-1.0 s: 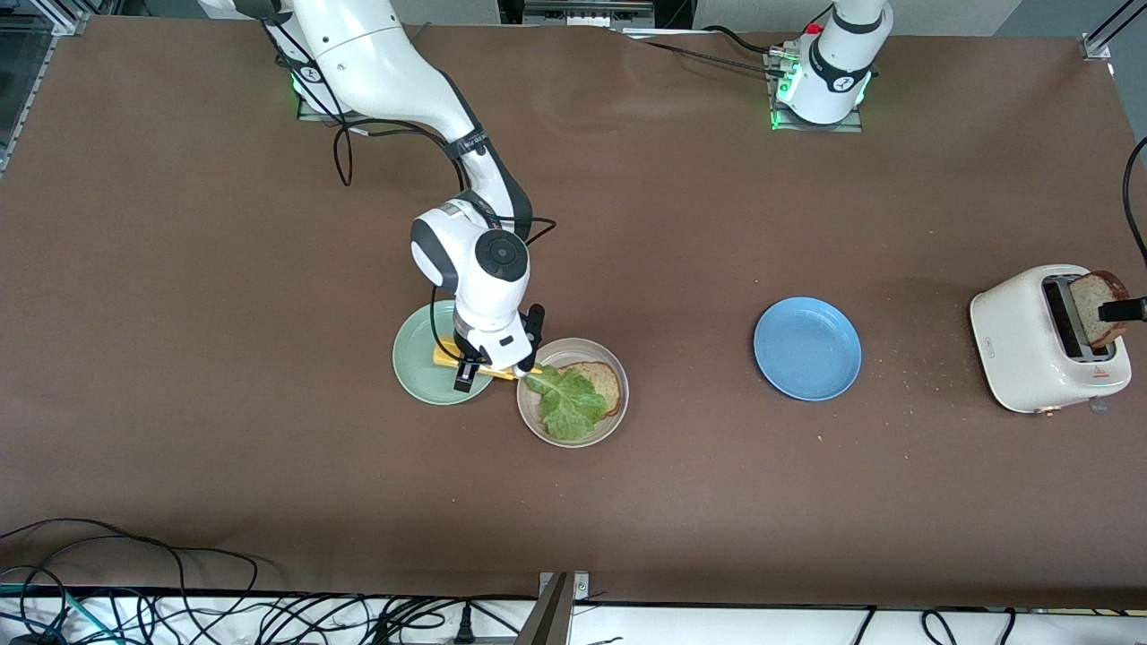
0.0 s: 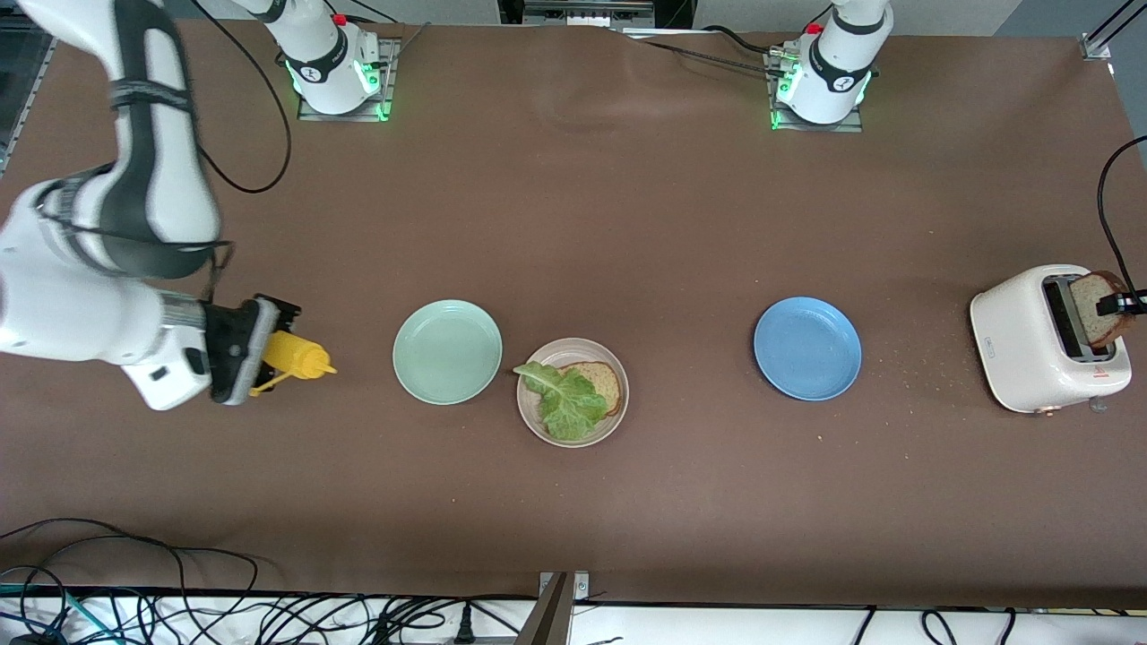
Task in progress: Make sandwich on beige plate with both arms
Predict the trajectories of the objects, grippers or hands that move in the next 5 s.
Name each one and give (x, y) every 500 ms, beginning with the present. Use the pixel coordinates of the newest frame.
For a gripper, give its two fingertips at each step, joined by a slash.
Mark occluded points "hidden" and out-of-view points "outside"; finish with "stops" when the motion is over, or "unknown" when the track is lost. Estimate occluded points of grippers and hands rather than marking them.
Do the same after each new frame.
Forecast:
yellow mustard bottle: (292, 355) (227, 318) (224, 297) (242, 295) (261, 297) stops
slice of toasted bread: (1097, 310) (1098, 310) (1098, 309) (1061, 314) (1002, 324) (879, 340) (726, 377) (624, 412) (574, 404) (559, 392) (559, 387)
robot's left gripper: (1100, 310)/(1133, 308) (1109, 310)/(1118, 310) (1130, 303)/(1137, 302) (1120, 305)/(1127, 305) (1031, 317)/(1035, 317) (899, 335)/(902, 335) (741, 377)/(743, 377) (641, 412)/(644, 412) (590, 397)/(592, 396) (569, 381)/(571, 380) (573, 378)/(576, 377)
robot's right gripper: (297, 352)/(298, 349) (255, 318)/(255, 315) (259, 300)/(259, 298) (291, 301)/(291, 298) (303, 299)/(303, 297) (302, 309)/(302, 288) (298, 318)/(298, 281) (274, 323)/(275, 286) (221, 330)/(221, 285) (152, 355)/(152, 304) (124, 342)/(128, 287)

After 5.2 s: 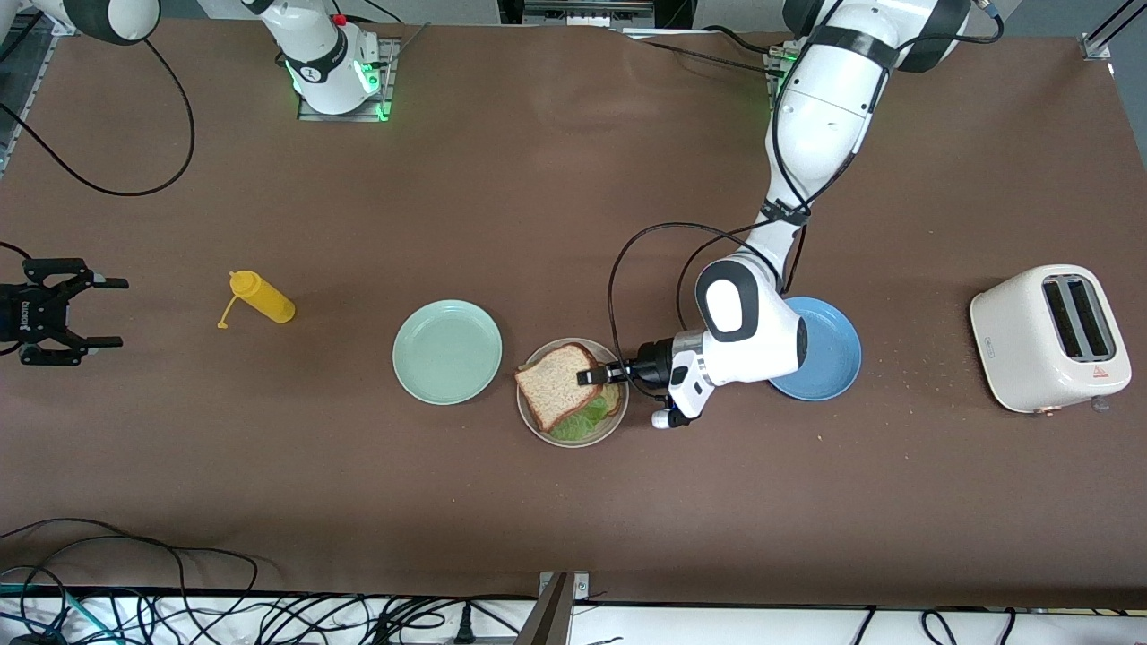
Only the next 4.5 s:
robot's left gripper: (576, 378)/(580, 378) (580, 380)/(602, 378) (605, 398)/(633, 395) (670, 420)/(704, 415) (780, 384)/(824, 383) (849, 340)/(902, 342) (900, 326)/(958, 325) (941, 308)/(1003, 305) (983, 300)/(1049, 298) (982, 267)/(1051, 268)
robot's right gripper: (123, 338)/(129, 285) (86, 300)/(108, 260) (28, 238)/(94, 224) (75, 237)/(145, 234) (81, 231)/(150, 229) stops

